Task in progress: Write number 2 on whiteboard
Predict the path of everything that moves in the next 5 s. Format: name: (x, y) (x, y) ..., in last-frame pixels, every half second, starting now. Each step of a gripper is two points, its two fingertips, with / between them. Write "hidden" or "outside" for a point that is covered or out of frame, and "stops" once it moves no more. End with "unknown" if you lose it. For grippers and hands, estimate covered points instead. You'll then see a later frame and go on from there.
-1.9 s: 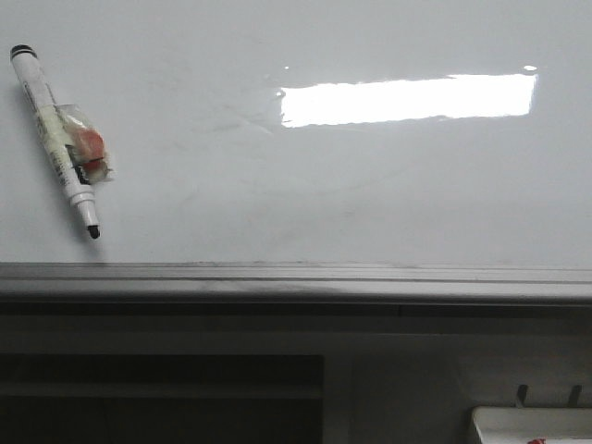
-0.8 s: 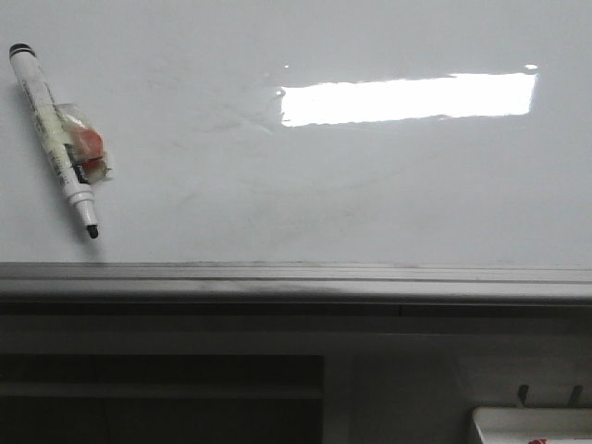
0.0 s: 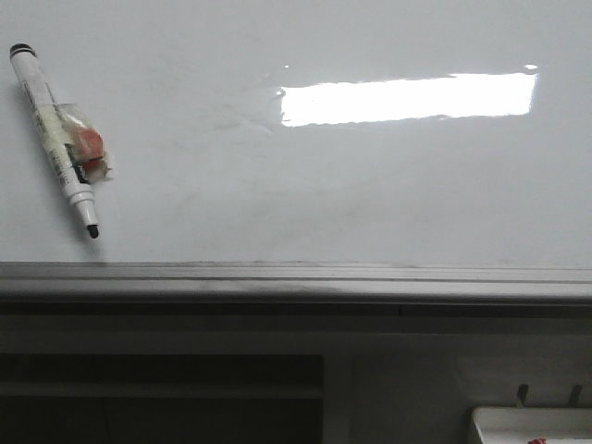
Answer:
white marker with taped red magnet: (56, 140) (56, 140) (56, 140) (56, 140) (56, 140) (56, 140) (77, 126) (123, 106) (228, 131) (255, 160) (244, 171)
left gripper: outside outside outside outside outside (104, 157)/(44, 196) (115, 157)/(75, 177) (145, 163)/(131, 156) (223, 223)/(205, 198) (219, 256)/(206, 213) (194, 259)/(185, 214)
right gripper: outside outside outside outside outside outside outside outside outside (381, 92)/(366, 61) (283, 132)/(288, 118)

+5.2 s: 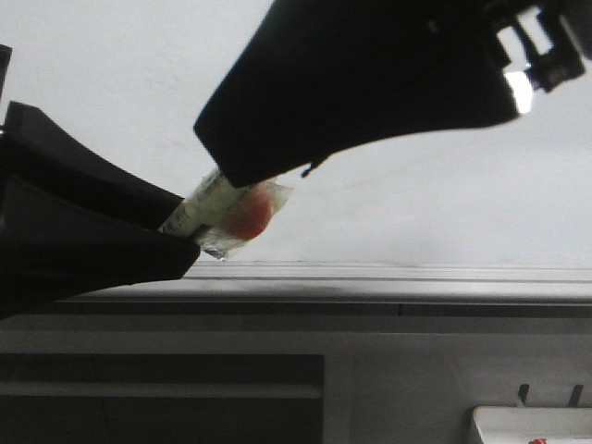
white marker with taped red magnet: (241, 173) (238, 112) (235, 51) (233, 15) (242, 9) (268, 11) (286, 23) (289, 13) (317, 0) (310, 94) (344, 119)
right gripper: (218, 159)/(235, 155) outside outside outside outside outside outside outside outside (334, 57)/(348, 65) (365, 87)/(379, 94)

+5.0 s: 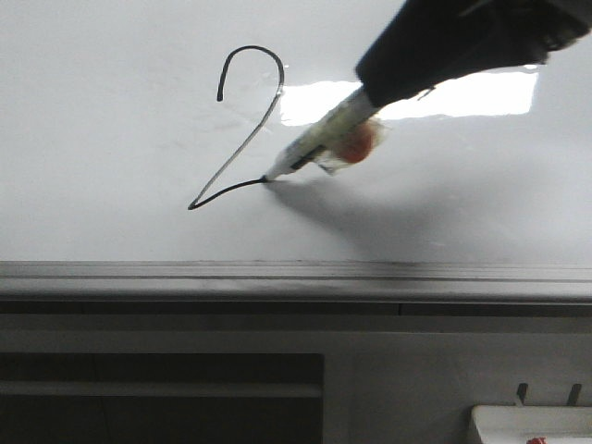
white marker with taped red magnet: (344, 119) (365, 69) (284, 45) (265, 39) (261, 38) (225, 27) (141, 50) (90, 111) (85, 109) (82, 105) (82, 105)
left gripper: outside outside (190, 111)/(155, 26) (211, 128)/(184, 58) (211, 147)/(194, 90) (191, 126)/(172, 83) (136, 125)/(106, 75) (103, 175)/(65, 82) (117, 161)/(73, 69) (128, 142)/(73, 50) outside
right gripper: (365, 87)/(379, 94) (426, 28)/(442, 35) outside outside outside outside outside outside outside outside outside

